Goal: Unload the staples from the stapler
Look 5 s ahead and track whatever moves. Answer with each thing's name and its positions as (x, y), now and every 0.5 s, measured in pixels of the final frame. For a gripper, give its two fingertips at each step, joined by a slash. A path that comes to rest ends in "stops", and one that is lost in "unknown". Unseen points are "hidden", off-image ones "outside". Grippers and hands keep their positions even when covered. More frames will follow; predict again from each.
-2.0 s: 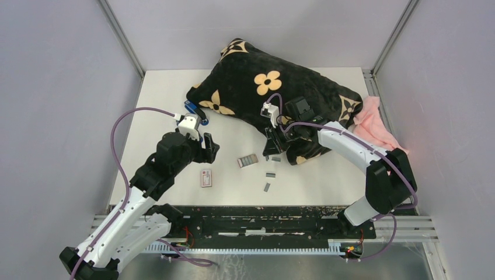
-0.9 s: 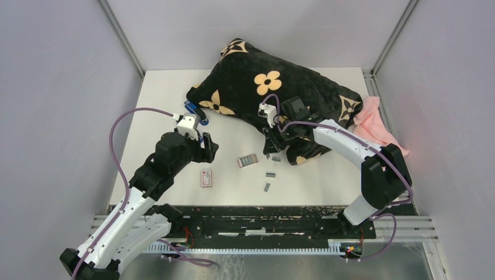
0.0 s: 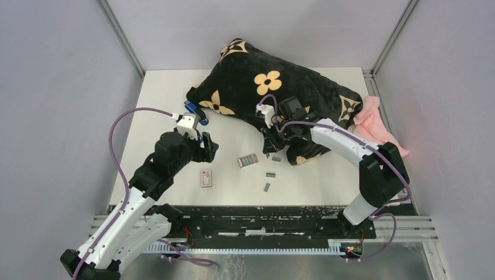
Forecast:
grey staple strip: (268, 155) (268, 155) (268, 155) (268, 155) (268, 155) (268, 155) (268, 155) (267, 154) (265, 154) (256, 157) (253, 161)
robot's right gripper: (263, 152)/(265, 150) (264, 151)/(265, 149) (264, 152)/(265, 150) (264, 151)/(265, 149) (263, 152)/(265, 150) (263, 151)/(265, 149) (263, 151)/(265, 149) (263, 151)/(265, 149) (261, 152)/(263, 150) (252, 156)/(254, 154) (250, 156)/(252, 155)

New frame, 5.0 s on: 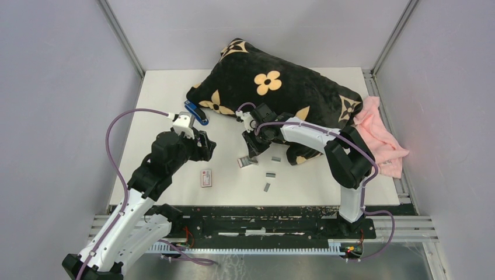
robot's right gripper: (250, 156)/(252, 154) (251, 156)/(253, 153) (260, 146)/(261, 143) (261, 154)/(261, 151) (261, 158)/(261, 155) (261, 166)/(262, 162) (264, 167)/(266, 162) (259, 173)/(262, 167) (256, 173)/(259, 165) (255, 174)/(258, 167) (255, 172)/(256, 169)

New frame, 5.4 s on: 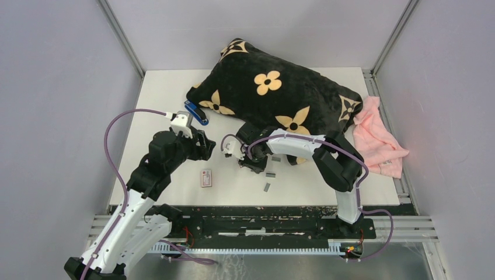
robot's right gripper: (257, 172)/(257, 169) (261, 176)/(261, 174) (261, 178)/(261, 174) (261, 180)/(261, 173) (260, 181)/(260, 173) (258, 182)/(258, 174) (257, 180)/(257, 175) (256, 178)/(256, 177) (254, 177)/(254, 176) (252, 171)/(252, 170) (249, 165)/(250, 164)

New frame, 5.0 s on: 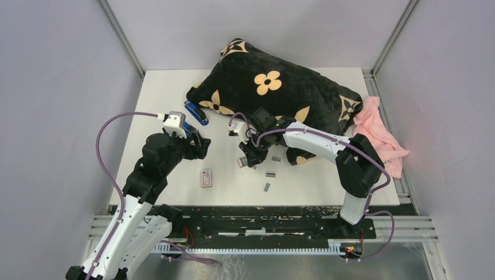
robot's right gripper: (249, 164)/(250, 163) (242, 155)/(243, 154) (247, 154)/(248, 153) (249, 153)/(250, 152) (250, 153)/(251, 153) stops

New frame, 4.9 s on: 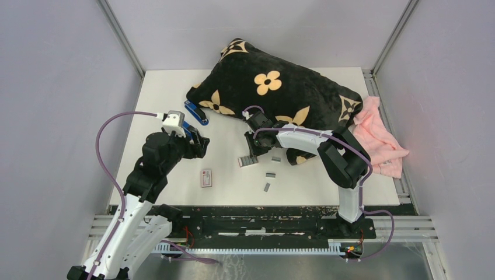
robot's left gripper: (191, 137)/(208, 139) (191, 137)/(208, 139) (191, 137)/(208, 139) (191, 137)/(208, 139) (191, 136)/(208, 138) (191, 136)/(208, 138) (191, 136)/(208, 138) (191, 136)/(208, 138) (191, 136)/(208, 138) (191, 136)/(208, 138) (210, 143)/(222, 146)
robot's right gripper: (252, 155)/(255, 155) (252, 156)/(255, 155) (252, 156)/(255, 155) (253, 157)/(255, 156) (254, 157)/(256, 157) (255, 158)/(256, 157) (255, 158)/(257, 158) (254, 158)/(258, 158) (253, 155)/(256, 154) (252, 154)/(254, 148) (273, 159)/(272, 141)

